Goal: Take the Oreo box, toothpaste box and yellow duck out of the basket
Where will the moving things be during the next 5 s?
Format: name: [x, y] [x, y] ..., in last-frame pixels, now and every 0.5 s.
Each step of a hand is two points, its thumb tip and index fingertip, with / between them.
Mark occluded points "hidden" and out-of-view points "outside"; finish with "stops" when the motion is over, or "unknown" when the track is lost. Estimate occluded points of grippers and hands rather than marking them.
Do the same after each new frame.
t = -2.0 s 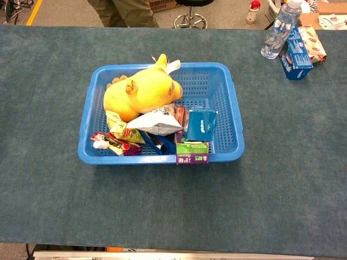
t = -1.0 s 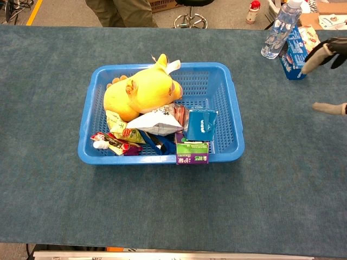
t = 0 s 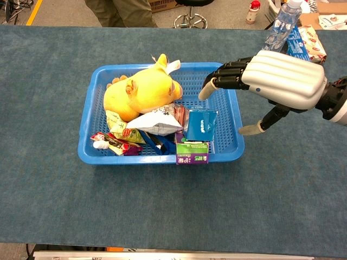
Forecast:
blue and pink Oreo box: [196, 122] [196, 122] [194, 123] [193, 123] [195, 122] [195, 113] [192, 89] [197, 69] [216, 60] [240, 42] [261, 59]
five-fingered robot hand: [239, 131]/[201, 98] [228, 129]/[182, 94] [213, 131]/[159, 94] [207, 133]/[159, 100] [210, 129]/[188, 111] [211, 119]/[188, 99] [210, 96]/[186, 70] [223, 76]/[194, 49] [267, 56]/[228, 28] [296, 41]/[255, 11] [310, 58]/[264, 36]

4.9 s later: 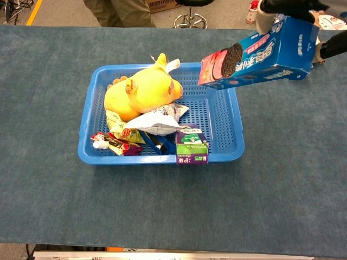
blue and pink Oreo box: [258, 55] [275, 74] [305, 95] [268, 136] [244, 181] stops
five-fingered robot hand: [308, 55]/[262, 32] [318, 71]/[273, 53] [333, 93]/[296, 77] [325, 101]/[271, 79] [314, 113]/[262, 87] [282, 143]/[235, 118] [256, 156]/[210, 130] [242, 155]/[203, 115] [234, 162]/[203, 116] [219, 168]/[193, 120] [212, 167]/[191, 124]

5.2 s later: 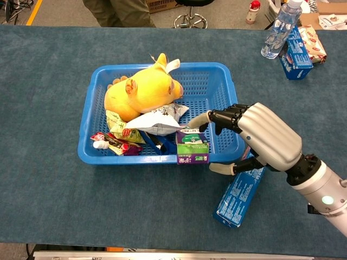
purple and green toothpaste box: [192, 144] [192, 144] [195, 139] [195, 119] [207, 86] [249, 74] [300, 79] [299, 106] [273, 120] [264, 106] [264, 106]
white snack bag: [158, 120] [158, 120] [159, 118] [156, 109] [159, 123] stops
five-fingered robot hand: [210, 167]/[190, 126] [200, 164]/[184, 128] [200, 157]/[203, 133] [199, 135]/[204, 109] [210, 106]/[218, 75] [253, 97]/[258, 67] [308, 102]/[308, 76] [336, 103]/[319, 65] [325, 104]/[292, 52] [269, 108]/[235, 60] [220, 104]/[185, 63]

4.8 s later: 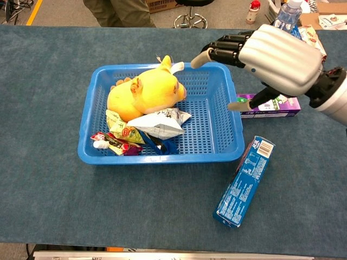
yellow plush duck: [146, 92] [146, 92] [146, 92] [146, 92] [146, 93] [146, 93] [146, 87] [142, 74] [139, 52] [154, 33] [198, 37]
five-fingered robot hand: [228, 107]/[192, 66] [208, 99]/[175, 60] [191, 99]/[160, 61] [176, 99]/[146, 62] [170, 103]/[141, 67] [166, 105]/[148, 72] [165, 102]/[157, 71] [164, 91]/[157, 59] [169, 70]/[157, 36] [190, 51]/[170, 13] [232, 49]/[205, 18]

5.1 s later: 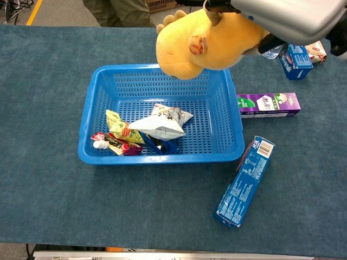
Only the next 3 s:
yellow plush duck: [210, 41] [253, 30] [310, 43] [299, 51] [255, 53] [253, 54] [253, 54]
five-fingered robot hand: [243, 52]/[215, 24] [287, 42]/[257, 14] [333, 62]/[314, 24] [343, 56]/[288, 9] [331, 55]/[278, 0] [342, 83]/[307, 34] outside

